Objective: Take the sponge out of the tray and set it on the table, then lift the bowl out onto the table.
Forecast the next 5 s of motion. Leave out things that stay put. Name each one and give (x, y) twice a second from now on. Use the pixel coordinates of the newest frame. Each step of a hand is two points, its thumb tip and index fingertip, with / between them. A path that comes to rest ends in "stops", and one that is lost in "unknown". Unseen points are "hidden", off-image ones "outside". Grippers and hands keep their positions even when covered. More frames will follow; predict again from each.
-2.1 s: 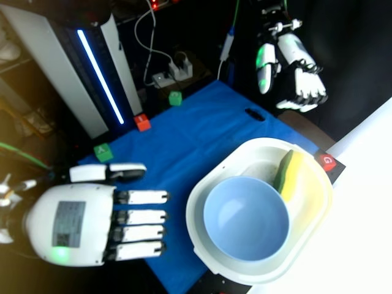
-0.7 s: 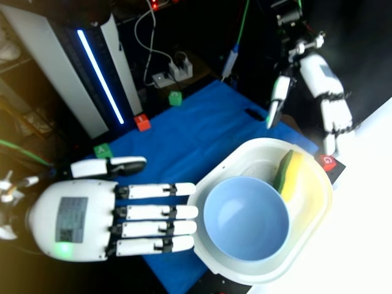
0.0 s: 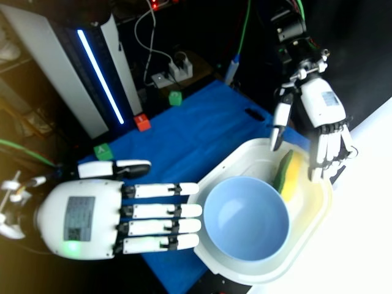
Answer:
yellow and green sponge: (288, 175) (279, 167) (277, 144) (243, 105) (214, 116) (216, 122) stops
left robot hand: (150, 167)/(198, 188) (153, 170)/(198, 187) (153, 167)/(197, 184) (147, 172)/(190, 193) (149, 169)/(193, 190) (149, 170)/(192, 191) (152, 175)/(196, 196) (175, 175)/(229, 188) (196, 180)/(251, 186) (207, 192)/(256, 196) (210, 205)/(253, 208)
right robot hand: (273, 150)/(315, 180) (276, 153)/(290, 166) (279, 125)/(295, 142) (246, 85)/(254, 100) (219, 99)/(224, 117) (222, 103)/(239, 127) (240, 93)/(279, 110) (245, 99)/(294, 115) (243, 108)/(291, 126) (243, 112)/(290, 129) (239, 111)/(287, 131)

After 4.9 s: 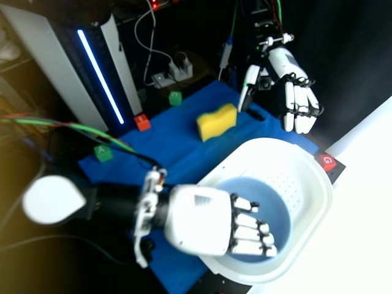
light blue bowl: (249, 220) (248, 231) (241, 238) (215, 201) (189, 164) (164, 127) (162, 134) (161, 142) (160, 148) stops
white perforated tray: (259, 211) (254, 217) (248, 223) stops
left robot hand: (211, 203)/(258, 208) (207, 213)/(236, 205) (202, 216)/(227, 208) (178, 188)/(201, 178) (154, 160)/(175, 147) (130, 132)/(149, 116) (129, 122)/(163, 116) (127, 112)/(177, 115) (122, 103)/(182, 113) (105, 100)/(153, 107) (87, 98)/(123, 101)
right robot hand: (239, 111)/(288, 130) (239, 113)/(282, 132) (240, 113)/(281, 133) (240, 109)/(282, 128) (240, 105)/(283, 123) (240, 100)/(284, 118) (239, 98)/(283, 115) (237, 95)/(282, 112) (239, 89)/(284, 103) (253, 69)/(296, 72) (267, 48)/(308, 40)

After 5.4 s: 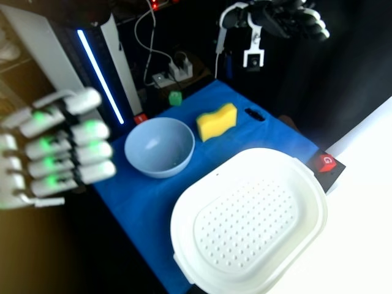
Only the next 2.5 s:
left robot hand: (73, 96)/(99, 96) (76, 69)/(87, 66) (78, 42)/(74, 36) (81, 27)/(68, 20) (84, 30)/(72, 24) (86, 32)/(75, 27)
right robot hand: (279, 32)/(317, 15) (267, 25)/(298, 11) (255, 19)/(279, 7) (248, 15)/(268, 5) stops

